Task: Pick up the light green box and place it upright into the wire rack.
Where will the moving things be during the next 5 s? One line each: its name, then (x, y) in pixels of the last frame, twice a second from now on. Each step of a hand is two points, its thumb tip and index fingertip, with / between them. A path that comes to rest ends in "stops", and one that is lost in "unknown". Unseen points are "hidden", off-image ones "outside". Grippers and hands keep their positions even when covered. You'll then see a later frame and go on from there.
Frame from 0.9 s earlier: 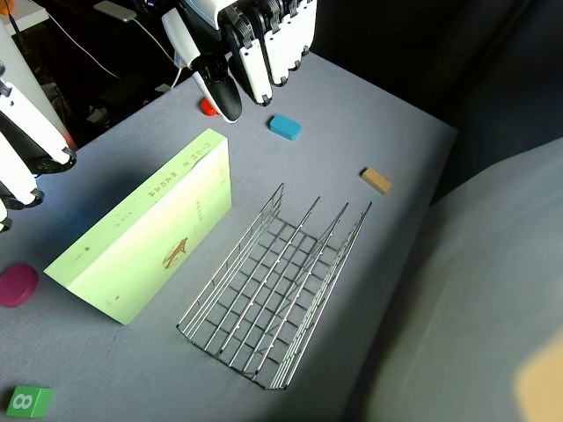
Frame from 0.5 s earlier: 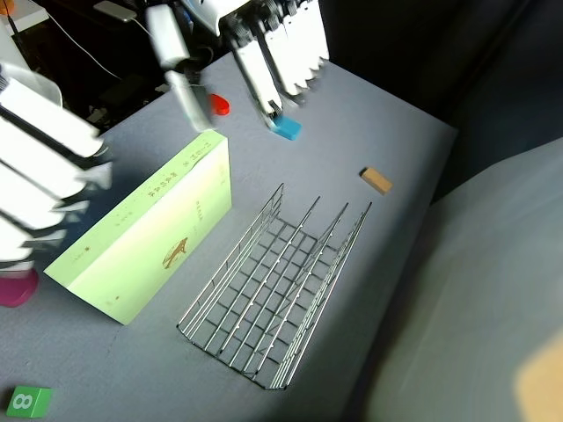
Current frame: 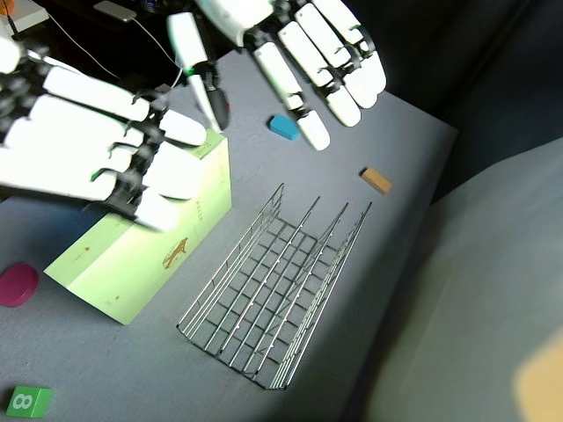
light green box: (148, 226) (148, 226) (148, 226) (148, 226) (145, 227) (139, 220) (147, 207) (168, 206) (199, 215) (230, 223) (233, 238)
left robot hand: (101, 110)/(205, 136) (141, 145)/(239, 152) (142, 159)/(232, 171) (144, 172)/(224, 189) (148, 181)/(211, 198) (148, 175)/(201, 187) (147, 136)/(223, 155) (165, 116)/(252, 139) (203, 141)/(276, 158) (242, 167)/(301, 176) (244, 185)/(296, 196)
right robot hand: (221, 130)/(324, 148) (267, 118)/(361, 130) (280, 112)/(370, 124) (293, 106)/(380, 118) (304, 99)/(389, 111) (309, 95)/(394, 105) stops

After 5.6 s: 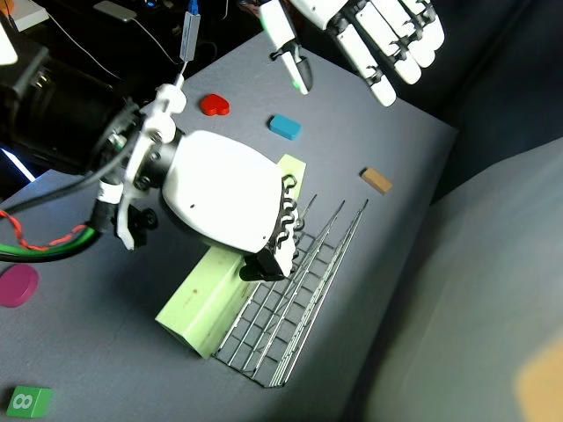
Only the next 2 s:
left robot hand: (246, 207)/(291, 220) (245, 209)/(297, 229) (239, 200)/(314, 227) (189, 202)/(292, 233) (79, 211)/(183, 211)
right robot hand: (306, 93)/(389, 105) (300, 95)/(384, 108) (282, 108)/(365, 127) (260, 121)/(341, 147) (245, 127)/(310, 143)

